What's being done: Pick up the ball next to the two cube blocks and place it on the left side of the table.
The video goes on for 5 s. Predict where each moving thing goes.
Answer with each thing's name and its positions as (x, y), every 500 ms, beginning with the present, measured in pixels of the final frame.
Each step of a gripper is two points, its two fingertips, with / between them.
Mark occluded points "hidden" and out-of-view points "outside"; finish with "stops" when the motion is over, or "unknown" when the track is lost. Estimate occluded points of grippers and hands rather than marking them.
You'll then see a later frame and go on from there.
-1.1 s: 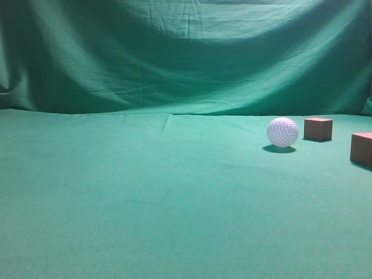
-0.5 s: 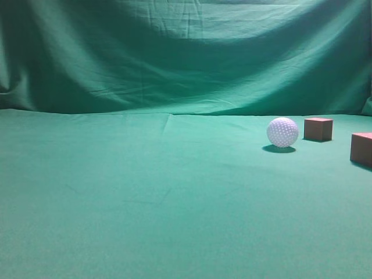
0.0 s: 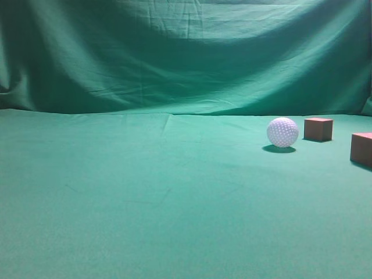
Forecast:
white dimpled ball: (282, 133) (282, 133) (282, 133) (282, 133) (282, 133) (195, 116) (108, 99) (37, 96) (31, 126) (28, 127) (27, 127)
robot's right gripper: outside outside outside (329, 63)/(329, 63) (266, 120)/(299, 120) (267, 144)/(285, 143) (138, 45)/(157, 51) (7, 106)/(31, 106) outside/(33, 131) (47, 29)/(57, 32) outside

